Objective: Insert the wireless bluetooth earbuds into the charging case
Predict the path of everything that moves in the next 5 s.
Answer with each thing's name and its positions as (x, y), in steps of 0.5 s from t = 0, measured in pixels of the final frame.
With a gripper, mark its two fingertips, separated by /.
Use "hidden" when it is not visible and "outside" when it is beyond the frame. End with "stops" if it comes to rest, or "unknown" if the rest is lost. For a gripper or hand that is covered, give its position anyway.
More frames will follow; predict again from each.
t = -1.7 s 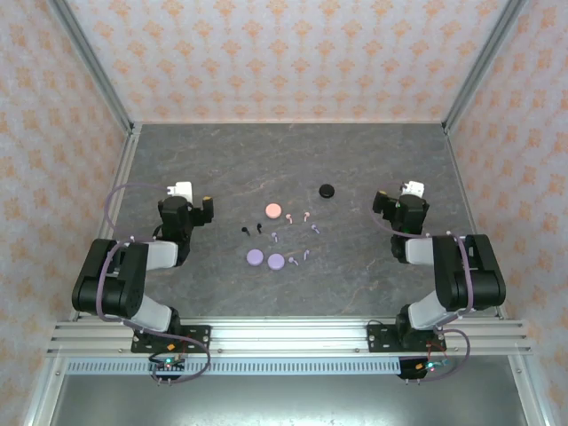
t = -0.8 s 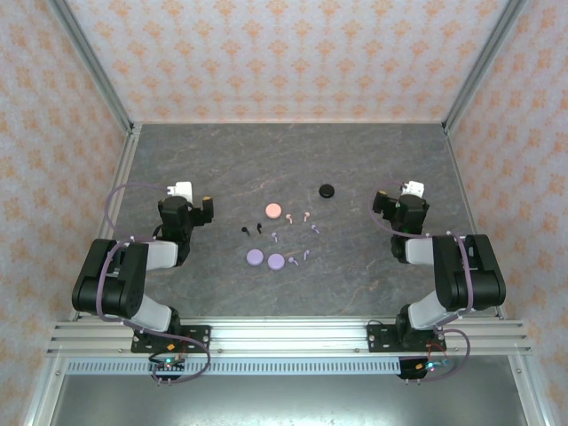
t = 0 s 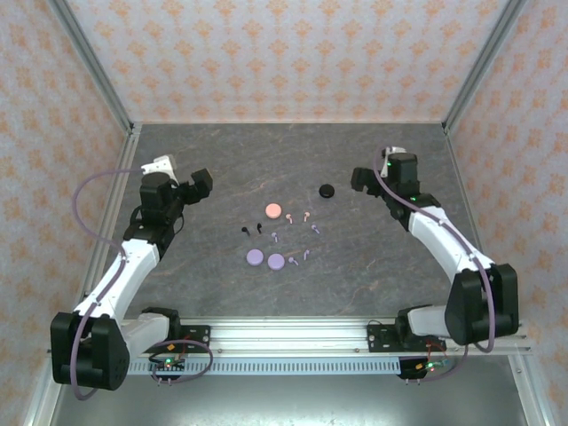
black charging case: (327, 191) (327, 191) (327, 191) (327, 191) hidden hidden hidden hidden hidden hidden (293, 201)
robot's left gripper: (174, 181)/(203, 172) (188, 193)/(216, 183) (189, 196)/(217, 186) (188, 197)/(217, 188) (188, 198)/(217, 188) (203, 180)/(229, 174) (243, 176)/(260, 177) (278, 195)/(290, 199) (291, 201)/(298, 203) stops
robot's right gripper: (359, 174)/(390, 178) (322, 189)/(349, 180) (319, 194)/(338, 181) (318, 197)/(333, 186) (320, 198)/(330, 189) (322, 180)/(333, 171) (302, 200)/(311, 185) (293, 206)/(300, 191) (293, 206)/(300, 191) (293, 208)/(300, 192) (297, 218)/(315, 184)

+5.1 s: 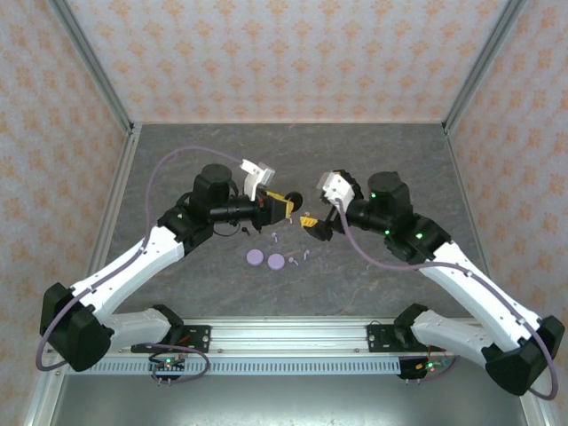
black charging case: (293, 201) (290, 210) (288, 216) (288, 219) (288, 219) stops
robot's left gripper: (289, 202)/(293, 205) (283, 208)/(285, 212) (285, 217)/(286, 221) (286, 218)/(287, 225) (286, 216)/(289, 228) (289, 219)/(290, 228) stops
robot's right gripper: (303, 217)/(321, 183) (303, 223)/(313, 198) (294, 225)/(297, 205) (295, 223)/(296, 215) (295, 222)/(296, 214) (293, 224)/(293, 216) (291, 226)/(293, 207) (290, 217)/(297, 193) (292, 211)/(300, 184) (290, 218)/(296, 192) (290, 206)/(299, 182)

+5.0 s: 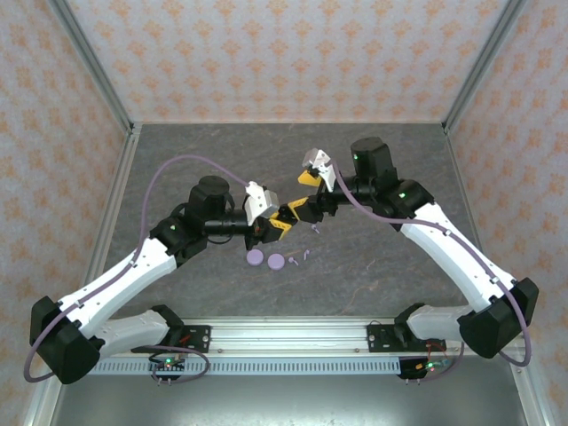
black charging case: (286, 215) (280, 213) (264, 215) (251, 212) (247, 213) (245, 215) (244, 216) (246, 215) (255, 211) (268, 206) (280, 202)
robot's left gripper: (289, 220)/(290, 226) (284, 217)/(286, 222) (267, 222)/(269, 228) (259, 216)/(262, 222) (249, 217)/(252, 225) (249, 220)/(252, 227) (250, 219)/(253, 226) (251, 219)/(253, 226) (252, 219)/(254, 226) (272, 210)/(275, 215) (285, 208)/(288, 213)
robot's right gripper: (290, 206)/(299, 182) (302, 198)/(315, 177) (309, 210)/(322, 206) (265, 216)/(276, 214) (237, 220)/(246, 217) (238, 230)/(246, 225) (242, 231)/(248, 227) (242, 230)/(246, 228) (264, 202)/(268, 201) (312, 175)/(316, 174) (290, 191)/(294, 188)

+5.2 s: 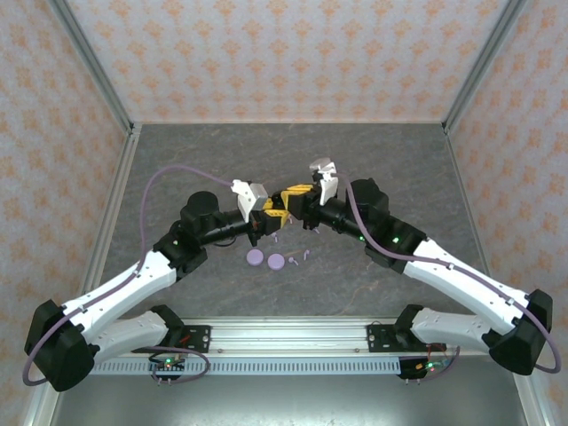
robot's right gripper: (285, 193)/(288, 191) (281, 196)/(284, 193) (278, 194)/(281, 192) (277, 193)/(280, 191) (277, 194)/(280, 191) (274, 197)/(281, 191) (272, 189)/(286, 177) (288, 190)/(305, 180) (281, 197)/(302, 186) (276, 200)/(296, 189) (275, 201)/(296, 190)

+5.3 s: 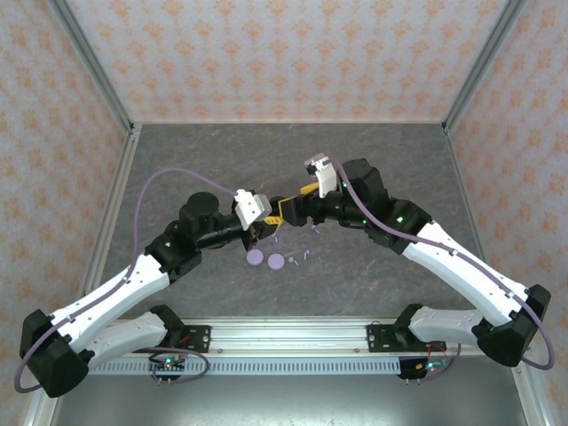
black charging case: (278, 206) (278, 206) (269, 208) (262, 209) (260, 209) (261, 209) (262, 209) (267, 206) (276, 203) stops
black earbud: hidden (281, 209) (272, 211) (265, 213) (264, 213) (264, 213) (265, 214) (270, 211) (280, 207) stops
robot's left gripper: (280, 211)/(282, 217) (279, 210)/(282, 216) (270, 210)/(273, 216) (265, 213)/(268, 219) (266, 213)/(268, 220) (266, 213)/(268, 220) (266, 214)/(269, 221) (270, 213)/(273, 219) (281, 208)/(283, 214) stops
robot's right gripper: (281, 204)/(301, 192) (288, 197)/(311, 187) (294, 191)/(311, 191) (255, 215)/(267, 215) (252, 222)/(262, 221) (256, 226)/(263, 225) (260, 227)/(264, 226) (295, 183)/(299, 183) (305, 179)/(308, 178) (287, 193)/(289, 190) (285, 195)/(287, 192)

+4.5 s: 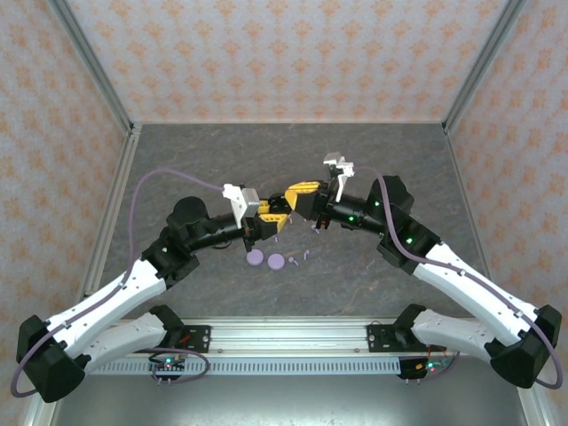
black charging case: (280, 203) (280, 202) (280, 202) (280, 203) (280, 203) (280, 203) (280, 203) (280, 202) (282, 207) (280, 200) (274, 188)
robot's left gripper: (284, 209)/(286, 215) (284, 207)/(286, 213) (284, 208)/(286, 213) (284, 209)/(286, 214) (284, 209)/(286, 214) (283, 208)/(286, 213) (284, 207)/(286, 213) (284, 208)/(286, 214) (285, 209)/(288, 215) (285, 206)/(288, 211) (268, 180)/(272, 182)
robot's right gripper: (288, 193)/(290, 190) (285, 195)/(287, 192) (283, 197)/(285, 194) (284, 198)/(286, 195) (286, 202)/(288, 199) (282, 204)/(289, 194) (290, 202)/(306, 185) (279, 213)/(288, 198) (280, 211)/(284, 197) (296, 202)/(308, 186) (326, 188)/(354, 183)

